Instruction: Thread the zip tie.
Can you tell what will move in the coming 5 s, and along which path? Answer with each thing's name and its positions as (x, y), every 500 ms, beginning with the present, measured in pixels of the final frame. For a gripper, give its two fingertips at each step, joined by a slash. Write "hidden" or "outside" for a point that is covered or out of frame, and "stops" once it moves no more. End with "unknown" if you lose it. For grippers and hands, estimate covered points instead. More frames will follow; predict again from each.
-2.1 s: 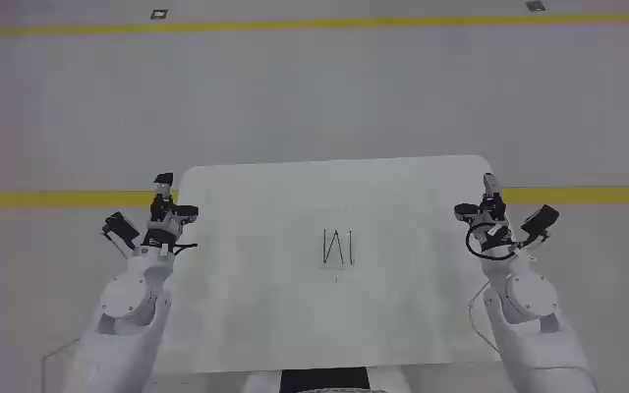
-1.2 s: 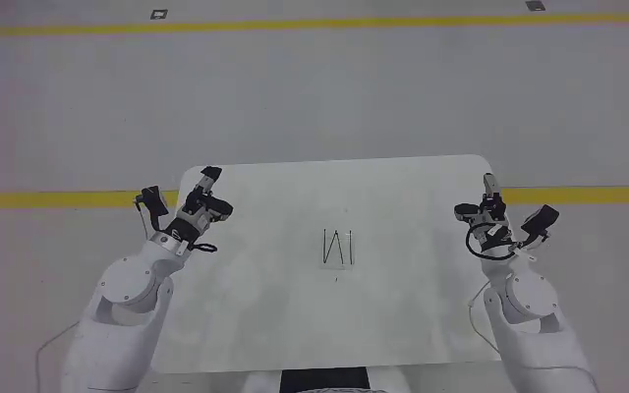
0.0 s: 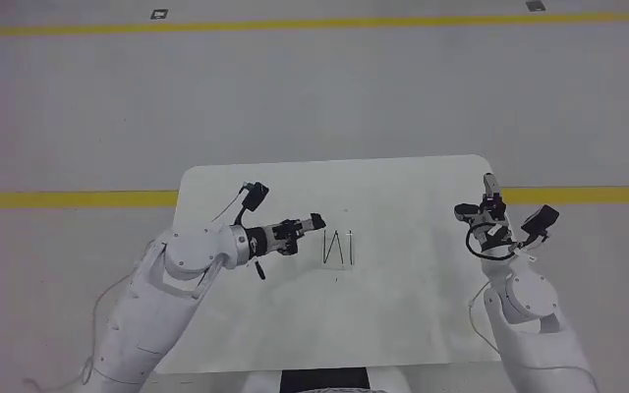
left gripper: (322, 221)/(294, 250) (330, 238)/(297, 261) (338, 254)/(301, 272) (336, 251)/(308, 260) (347, 242)/(324, 245) (356, 239)/(333, 240) (363, 239)/(341, 237) (368, 240)/(347, 236) (369, 243)/(348, 237) (365, 251)/(346, 239) (360, 250)/(342, 238)

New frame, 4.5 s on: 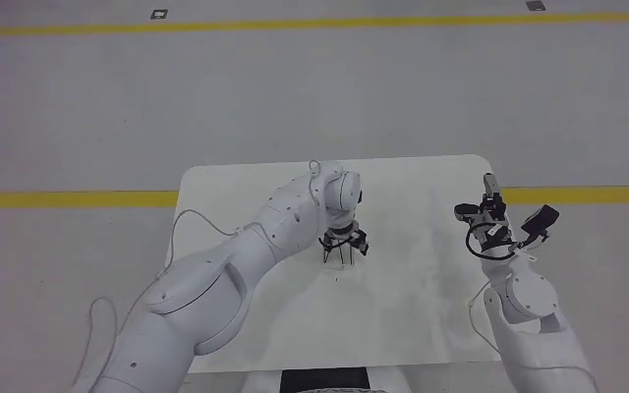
left gripper: (365, 251)/(346, 239) (360, 250)/(342, 238) (355, 250)/(338, 238) (351, 250)/(334, 238) (348, 252)/(333, 238) (346, 253)/(332, 239) (345, 253)/(332, 240) (344, 252)/(332, 241) (343, 251)/(332, 242) stops

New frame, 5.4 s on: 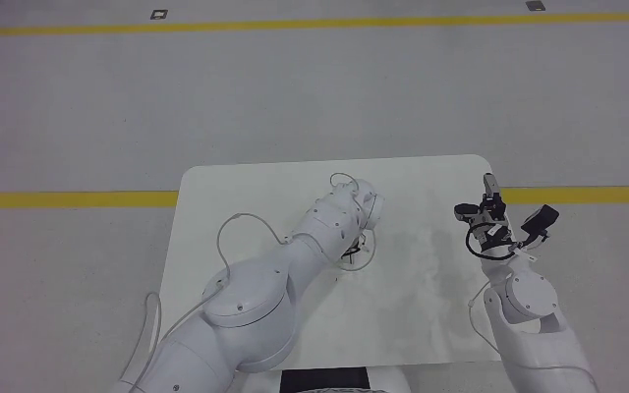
black zip tie: hidden hidden hidden hidden hidden hidden (376, 196) (379, 187) (381, 178) (344, 173) (306, 168)
left gripper: (339, 247)/(335, 245) (339, 247)/(335, 245) (342, 244)/(338, 242) (358, 229)/(354, 227) (366, 218)/(362, 216) (374, 208)/(370, 206) (380, 198)/(376, 197) (383, 188)/(380, 190) (386, 179)/(384, 184) (349, 174)/(348, 179) (312, 170)/(311, 175)

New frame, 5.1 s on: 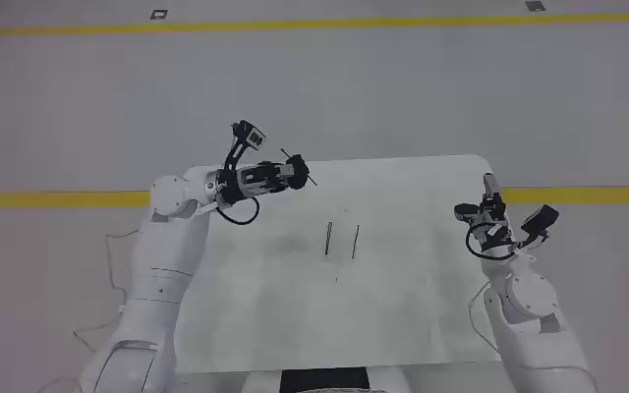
black zip tie: (299, 167) (296, 166) (293, 164) (293, 164) (295, 164) (304, 176) (308, 181) (312, 183) (311, 186) stops
left gripper: (305, 169)/(304, 174) (302, 168)/(301, 173) (299, 167)/(298, 172) (299, 167)/(298, 172) (301, 167)/(300, 172) (310, 179)/(308, 183) (314, 182)/(312, 186) (317, 183)/(314, 187) (316, 186)/(314, 190) stops
right gripper: (487, 175)/(457, 210) (482, 169)/(451, 203) (476, 163)/(444, 196) (426, 157)/(401, 185) (409, 158)/(386, 183) (366, 179)/(354, 200) (344, 188)/(336, 207) (329, 193)/(324, 209) (322, 196)/(319, 210) (316, 199)/(314, 210) (317, 200)/(316, 209)

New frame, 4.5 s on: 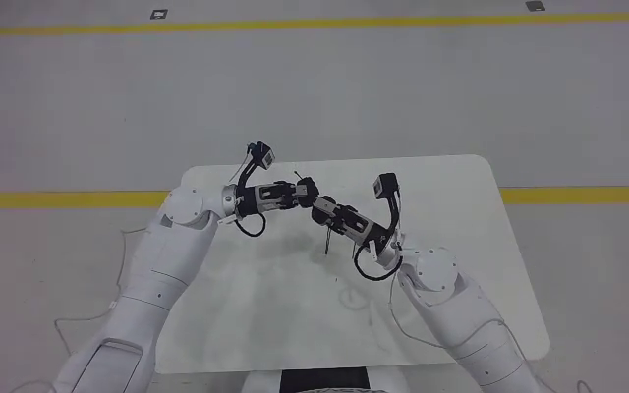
black zip tie: (311, 189) (312, 190) (313, 191) (314, 192) (316, 191) (319, 191) (321, 190) (326, 187) (327, 184) (322, 181) (322, 180)
left gripper: (316, 190)/(313, 194) (316, 191)/(314, 195) (316, 192)/(314, 196) (316, 192)/(314, 198) (315, 187)/(314, 198) (314, 181)/(313, 199) (313, 176)/(312, 198) (314, 169)/(311, 190) (319, 168)/(316, 185) (324, 174)/(321, 183) (325, 177)/(323, 182)
right gripper: (316, 199)/(314, 210) (317, 200)/(316, 209) (319, 200)/(318, 207) (321, 200)/(320, 206) (323, 197)/(321, 203) (324, 195)/(323, 201) (327, 194)/(325, 199) (333, 193)/(330, 198) stops

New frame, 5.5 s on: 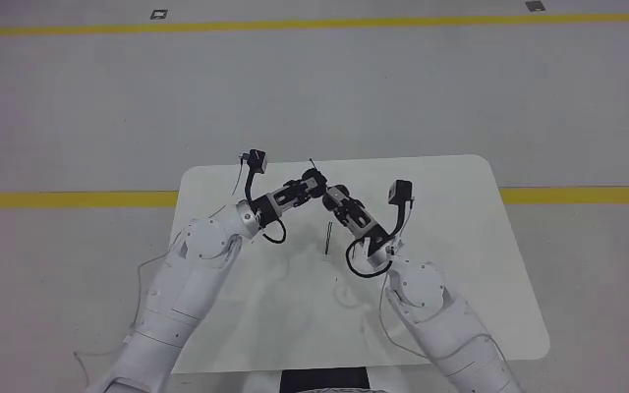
black zip tie: (322, 180) (315, 186) (307, 193) (300, 199) (312, 221) (312, 227) (310, 229) (311, 228) (309, 232) stops
left gripper: (324, 179)/(323, 183) (317, 186)/(316, 190) (309, 193)/(308, 197) (302, 200)/(301, 204) (314, 220)/(313, 224) (314, 226)/(314, 230) (313, 228)/(312, 231) stops
right gripper: (330, 189)/(327, 195) (335, 188)/(330, 197) (339, 187)/(333, 200) (344, 186)/(336, 203) (326, 182)/(323, 195) (321, 184)/(321, 194) (320, 186)/(322, 194) (318, 190)/(322, 193) (310, 195)/(320, 192) (308, 202)/(317, 197) (306, 206)/(313, 201)

